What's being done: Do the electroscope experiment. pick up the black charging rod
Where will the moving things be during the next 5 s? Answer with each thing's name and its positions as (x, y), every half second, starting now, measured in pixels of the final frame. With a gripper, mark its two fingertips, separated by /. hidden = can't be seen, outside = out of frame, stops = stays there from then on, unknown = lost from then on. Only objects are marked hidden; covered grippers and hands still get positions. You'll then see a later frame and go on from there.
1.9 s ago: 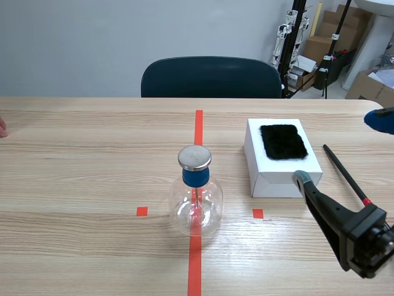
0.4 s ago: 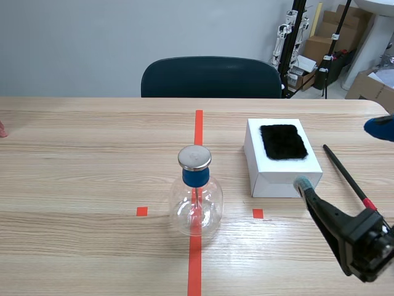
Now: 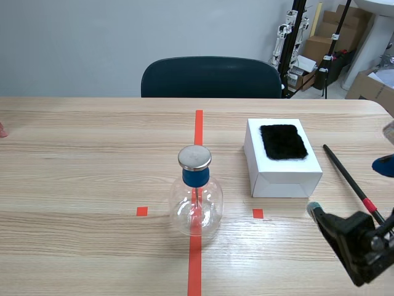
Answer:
robot's left gripper: outside outside outside outside/(17, 240) (12, 196)/(38, 240) (40, 210)/(62, 265) (43, 206)/(65, 261) (39, 209)/(62, 261) (39, 207)/(66, 256) stops
robot's right gripper: (314, 204)/(374, 166) (332, 178)/outside (339, 186)/outside (343, 193)/outside (344, 202)/outside (348, 180)/outside (333, 193)/(387, 188) (332, 204)/(386, 200) (331, 206)/(385, 204) (329, 205)/(381, 203) (329, 209)/(382, 208)

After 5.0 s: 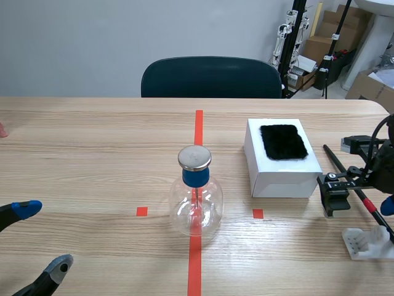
black charging rod with red band: (361, 195) (361, 195) (360, 197) (359, 200) (358, 203) (361, 193) (369, 144) (367, 83) (319, 62) (271, 41) (261, 57)
robot's right gripper: (329, 209)/(382, 208) (327, 206)/(379, 204) (338, 205)/(368, 204) (348, 205)/(358, 205) (356, 205)/(362, 205) (363, 198)/(369, 198) outside outside (367, 128)/(376, 118) (330, 70)/(339, 58) (335, 91)/(344, 79)

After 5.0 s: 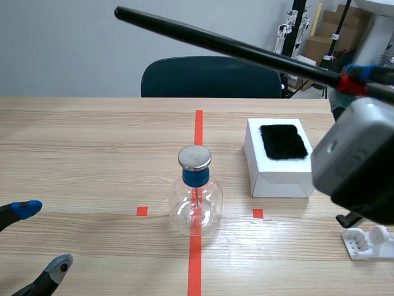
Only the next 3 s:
black charging rod with red band: (261, 57) (256, 89) stops
robot's right gripper: (335, 91)/(344, 79) (329, 115)/(337, 103) stops

